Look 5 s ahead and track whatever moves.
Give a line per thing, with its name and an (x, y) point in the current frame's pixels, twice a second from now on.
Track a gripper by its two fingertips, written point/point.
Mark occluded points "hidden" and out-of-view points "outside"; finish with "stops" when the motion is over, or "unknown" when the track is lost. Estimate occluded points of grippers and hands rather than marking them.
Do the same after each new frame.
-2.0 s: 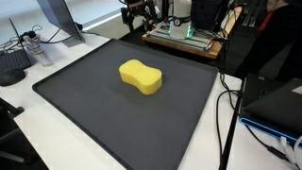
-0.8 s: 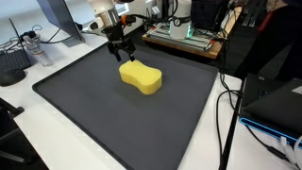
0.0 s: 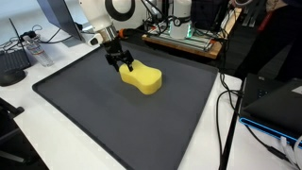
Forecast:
gripper: (119, 71)/(131, 71) (123, 73)/(131, 73) (127, 73)/(129, 73) (127, 73)/(129, 72) (127, 73)/(129, 72) (123, 72)/(131, 71) (116, 67)/(129, 65) (112, 56)/(125, 55) (112, 44)/(126, 44) (117, 38)/(131, 42) (118, 34)/(133, 38)

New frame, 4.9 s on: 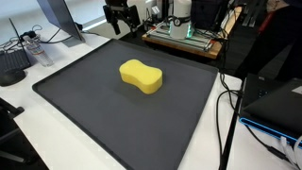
gripper: (118, 34)/(133, 38) (118, 33)/(133, 37) (116, 27)/(127, 36) (123, 43)/(129, 57) (127, 54)/(129, 70) (127, 57)/(127, 73) (118, 54)/(120, 69) (111, 48)/(116, 61) (110, 49)/(115, 61) (103, 58)/(109, 65) (104, 63)/(110, 65)

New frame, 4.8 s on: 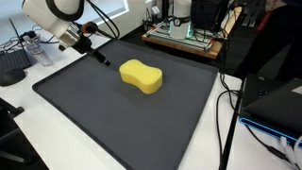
gripper: (103, 61)/(109, 65) (106, 65)/(113, 65) (107, 65)/(113, 63) (107, 64)/(112, 61) (113, 62)/(116, 59) (114, 57)/(117, 53) (120, 55)/(122, 51) (125, 52)/(125, 49) (128, 49)/(129, 47) (127, 46)/(129, 45) (131, 32)/(138, 32)

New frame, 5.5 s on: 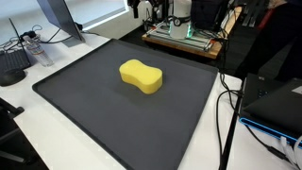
gripper: (137, 18)/(153, 19) (137, 18)/(154, 19) (136, 17)/(158, 18) (137, 28)/(160, 28) (138, 45)/(156, 41) (136, 50)/(152, 47) (136, 56)/(151, 52) (137, 69)/(150, 63) (134, 74)/(145, 66) (135, 77)/(144, 68) (135, 78)/(144, 69)

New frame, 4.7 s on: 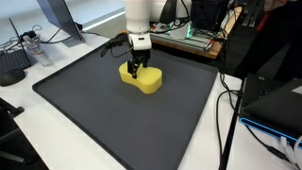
gripper: (135, 78)/(145, 69) (136, 78)/(143, 70) (138, 77)/(142, 73) (139, 76)/(141, 74) (137, 76)/(139, 74) (136, 75)/(137, 73) (135, 73)/(137, 72) (132, 75)/(140, 68) (132, 69)/(143, 59) (122, 56)/(138, 49) (119, 48)/(138, 44)

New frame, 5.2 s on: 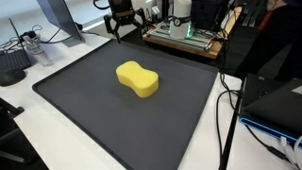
gripper: (120, 43)/(141, 39) (121, 32)/(143, 30) (122, 33)/(143, 31) (129, 41)/(152, 39) (132, 51)/(152, 51) (120, 61)/(139, 63) (113, 73)/(131, 76) (111, 82)/(128, 85) (109, 84)/(125, 86) (109, 82)/(124, 85) (109, 76)/(124, 78)

